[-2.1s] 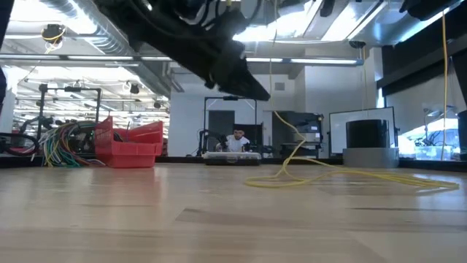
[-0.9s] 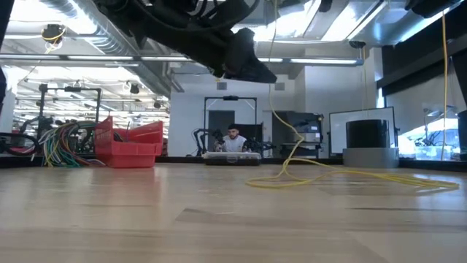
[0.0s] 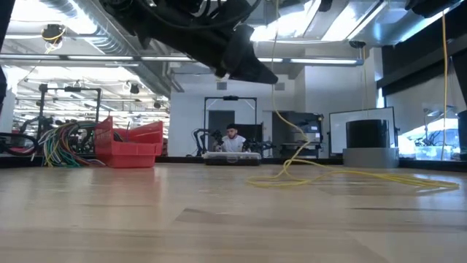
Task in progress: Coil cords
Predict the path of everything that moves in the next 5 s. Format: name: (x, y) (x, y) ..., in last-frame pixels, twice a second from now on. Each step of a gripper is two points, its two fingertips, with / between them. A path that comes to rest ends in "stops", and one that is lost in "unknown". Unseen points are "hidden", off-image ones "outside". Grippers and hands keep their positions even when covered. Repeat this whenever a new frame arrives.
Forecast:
yellow cord: (316, 159) (308, 156) (282, 145) (260, 140) (240, 140) (228, 140) (233, 150) (238, 149) (238, 145) (245, 149) (271, 131)
black spool: hidden hidden (250, 7) (243, 21) (231, 44) (220, 53) (210, 37) (207, 28) (210, 25) (217, 11) hidden
robot's left gripper: (273, 81)/(274, 81) (224, 62)/(224, 62) (204, 34)/(204, 34) (181, 18)/(181, 18) (187, 6)/(187, 6) (216, 9)/(216, 9) (228, 37)/(229, 36) (230, 42)/(230, 42) (231, 32)/(231, 32) (228, 45)/(228, 45) (226, 50)/(227, 50)
robot's right gripper: outside outside outside (256, 13)/(256, 13) (243, 41)/(243, 41) (226, 40)/(226, 40) (218, 25)/(219, 25) (217, 16)/(218, 16) (216, 17)/(216, 18) outside outside

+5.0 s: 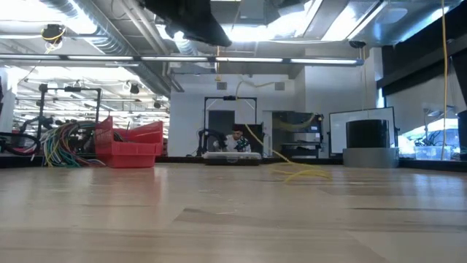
yellow cord: (271, 131) (254, 135) (237, 136) (230, 135) (241, 135) (250, 132) (248, 134) (243, 138) (239, 140) (242, 139) (229, 149)
black spool: hidden hidden (250, 4) (248, 54) (241, 71) (231, 68) (224, 59) (224, 37) (235, 31) (229, 37) (233, 23)
robot's left gripper: (226, 50)/(227, 50) (220, 47)/(220, 47) (180, 39)/(180, 39) (170, 35)/(170, 35) (186, 10)/(187, 10) (223, 9)/(224, 9) (240, 20)/(240, 20) (232, 43)/(232, 43) (228, 52)/(228, 52) (242, 9)/(242, 9) (209, 66)/(209, 65)
robot's right gripper: outside outside outside (249, 44)/(249, 44) (246, 64)/(246, 63) (237, 56)/(237, 56) (232, 53)/(232, 53) (230, 20)/(230, 20) (248, 18)/(248, 18) (231, 30)/(231, 30) (241, 12)/(241, 12)

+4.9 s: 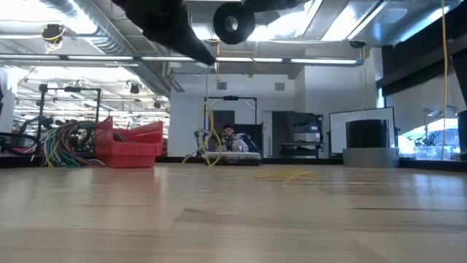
yellow cord: (225, 148) (248, 155) (251, 154) (253, 152) (250, 152) (248, 151) (252, 150) (253, 151) (254, 151) (244, 144) (229, 133)
black spool: (233, 23) (233, 22) hidden hidden hidden hidden hidden hidden hidden hidden (238, 34)
robot's left gripper: (212, 61)/(212, 61) (173, 71)/(171, 70) (214, 37)/(214, 33) (246, 38)/(245, 31) (246, 46)/(245, 41) (243, 52)/(242, 47) (255, 59)/(255, 50) (277, 53)/(276, 41) (273, 68)/(273, 67) (199, 65)/(199, 65) (192, 29)/(192, 29)
robot's right gripper: (241, 13)/(241, 13) (241, 11)/(241, 11) outside outside outside outside outside outside outside outside (245, 5)/(246, 5)

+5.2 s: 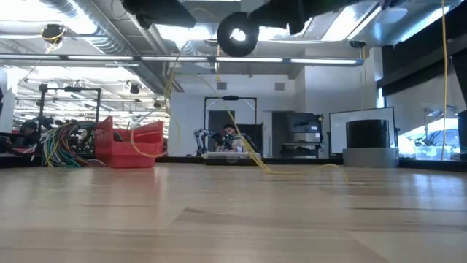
yellow cord: (223, 129) (235, 133) (248, 137) (252, 142) (274, 140) (298, 145) (326, 149) (355, 153) (358, 136) (355, 133) (354, 134)
black spool: (238, 34) (228, 27) (217, 19) hidden hidden hidden hidden hidden hidden hidden hidden
robot's left gripper: (194, 20)/(194, 20) (226, 4)/(226, 4) (235, 35)/(235, 35) (234, 35)/(234, 35) (233, 41)/(233, 40) (215, 79)/(215, 79) (200, 95)/(201, 95) (223, 57)/(225, 53) (244, 13)/(246, 5) (263, 24)/(267, 17) (284, 35)/(289, 30)
robot's right gripper: (244, 22)/(244, 22) (222, 27)/(223, 27) (215, 15)/(215, 15) outside outside outside outside outside outside outside outside

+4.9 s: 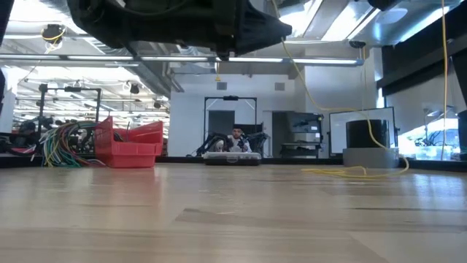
yellow cord: (355, 133) (354, 136) (320, 134) (286, 133) (304, 132) (314, 131) (313, 130) (314, 138) (315, 146) (333, 136) (333, 131)
black spool: hidden hidden hidden (230, 8) (217, 34) (208, 43) (207, 31) hidden hidden hidden hidden
robot's left gripper: (284, 35)/(289, 29) (276, 50)/(276, 50) (197, 64)/(197, 64) (176, 40)/(176, 40) (209, 1)/(209, 0) (234, 35)/(234, 35) (233, 47)/(233, 47) (234, 44)/(234, 44) (227, 64)/(228, 63) (226, 36)/(226, 35) (257, 36)/(258, 35)
robot's right gripper: outside outside outside outside (228, 29)/(228, 29) (213, 27)/(213, 27) (212, 7)/(212, 7) outside outside outside outside

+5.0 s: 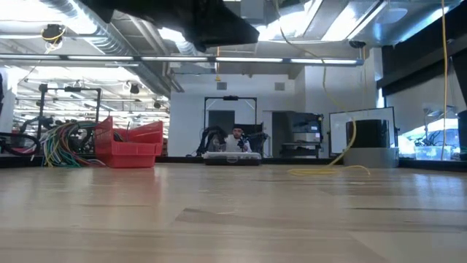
yellow cord: (333, 131) (330, 130) (327, 133) (315, 135) (297, 137) (279, 138) (275, 138) (281, 136) (287, 135) (281, 137) (271, 140)
black spool: hidden hidden hidden hidden hidden (228, 47) (225, 45) (221, 40) (216, 35) (212, 28) (209, 20)
robot's left gripper: (257, 36)/(258, 35) (269, 36)/(274, 30) (279, 34)/(279, 33) (235, 51)/(235, 51) (193, 57)/(193, 57) (188, 20)/(188, 20) (210, 6)/(210, 6) (232, 8)/(233, 7) (236, 3)/outside (237, 4)/outside (236, 7)/(238, 4)
robot's right gripper: outside outside outside outside outside (235, 20)/(235, 20) (226, 32)/(226, 32) (222, 25)/(222, 25) (219, 18)/(219, 18) (215, 4)/(215, 4) (214, 7)/(214, 7)

